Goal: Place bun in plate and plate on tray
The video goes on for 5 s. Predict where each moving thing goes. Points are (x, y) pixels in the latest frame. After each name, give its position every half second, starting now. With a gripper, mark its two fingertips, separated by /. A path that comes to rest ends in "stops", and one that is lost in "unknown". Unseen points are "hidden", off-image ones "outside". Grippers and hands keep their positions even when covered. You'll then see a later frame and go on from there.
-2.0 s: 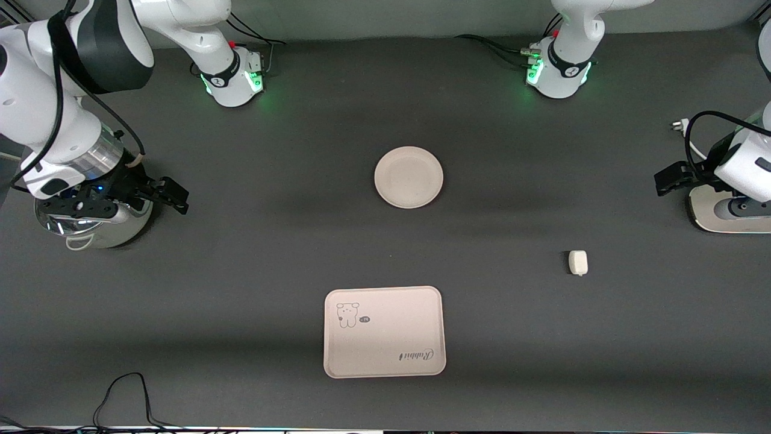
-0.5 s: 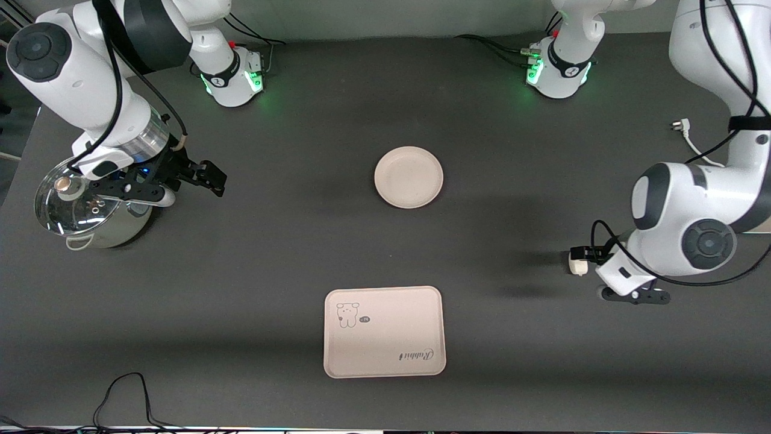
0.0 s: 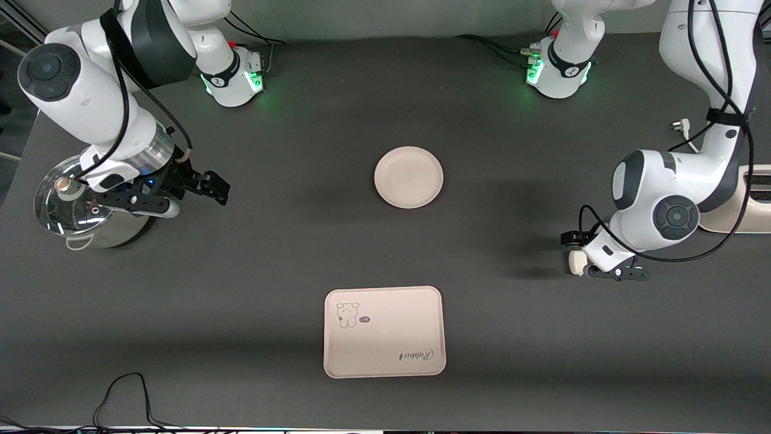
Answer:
small white bun: (578, 263) (578, 263) (578, 263) (578, 265) (590, 259) (618, 238) (658, 169) (563, 165) hidden hidden hidden
robot's left gripper: (568, 243)/(603, 245) (563, 253)/(596, 254) (560, 259)/(591, 260) (564, 262)/(582, 262) (574, 269)/(585, 269) (608, 231)/(622, 232) (647, 162)/(665, 162) (544, 159)/(561, 159) (429, 157)/(444, 155) (411, 162)/(426, 161) (401, 166)/(415, 165)
robot's right gripper: (184, 196)/(223, 202) (186, 200)/(225, 205) (187, 204)/(226, 210) (187, 206)/(226, 212) (186, 206)/(226, 212) (186, 206)/(226, 212) (186, 206)/(226, 212) (186, 206)/(225, 212) (186, 207)/(225, 212) (193, 206)/(232, 211) (217, 205)/(255, 208)

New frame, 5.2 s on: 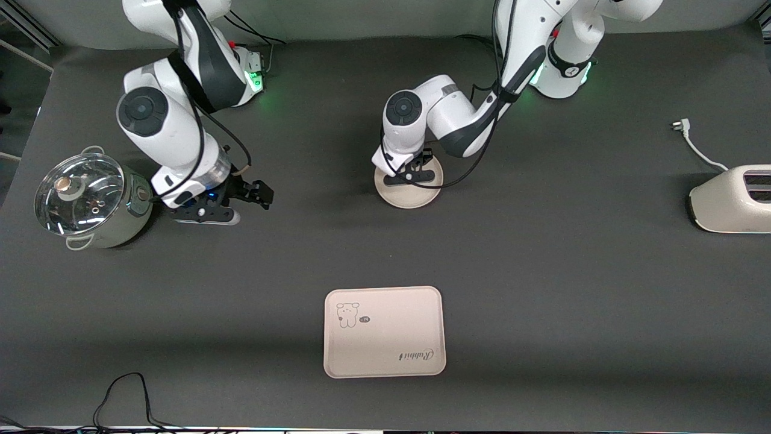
small white bun: hidden hidden hidden hidden (412, 178) (412, 178) (411, 189) (414, 197) (408, 223) (395, 267) (382, 310)
round beige plate: (408, 177) (408, 177) (408, 177) (408, 177) (408, 177) (408, 177) (408, 182) (411, 187) (404, 215) (391, 258) (378, 301)
robot's left gripper: (399, 168)/(412, 167) (399, 178)/(420, 175) (412, 191)/(444, 184) (506, 206)/(546, 196) (616, 187)/(661, 177) (665, 182)/(713, 174) (665, 190)/(713, 183) (670, 191)/(717, 183) (660, 191)/(707, 184) (657, 192)/(706, 187) (646, 192)/(696, 188)
robot's right gripper: (230, 204)/(267, 206) (290, 215)/(322, 214) (328, 214)/(355, 209) (351, 198)/(378, 191) (361, 188)/(387, 182) (367, 186)/(383, 182) (375, 185)/(376, 185) (378, 188)/(379, 188) (376, 203)/(377, 203) (367, 239)/(368, 238) (340, 300)/(341, 300)

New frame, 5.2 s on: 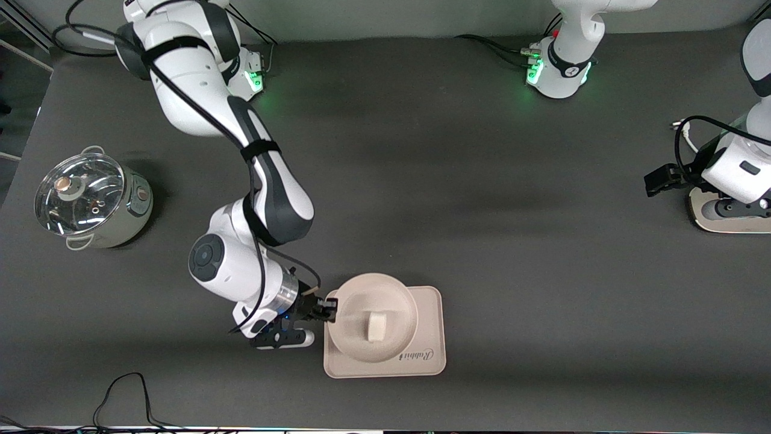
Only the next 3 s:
small white bun: (377, 327) (389, 336) (393, 353) (392, 347) stops
round beige plate: (373, 317) (385, 332) stops
robot's right gripper: (331, 320)/(333, 319) (348, 336)/(349, 336) (343, 338)/(355, 336) (285, 328)/(321, 319) (188, 270)/(227, 262) (114, 184)/(157, 181) (119, 176)/(162, 173)

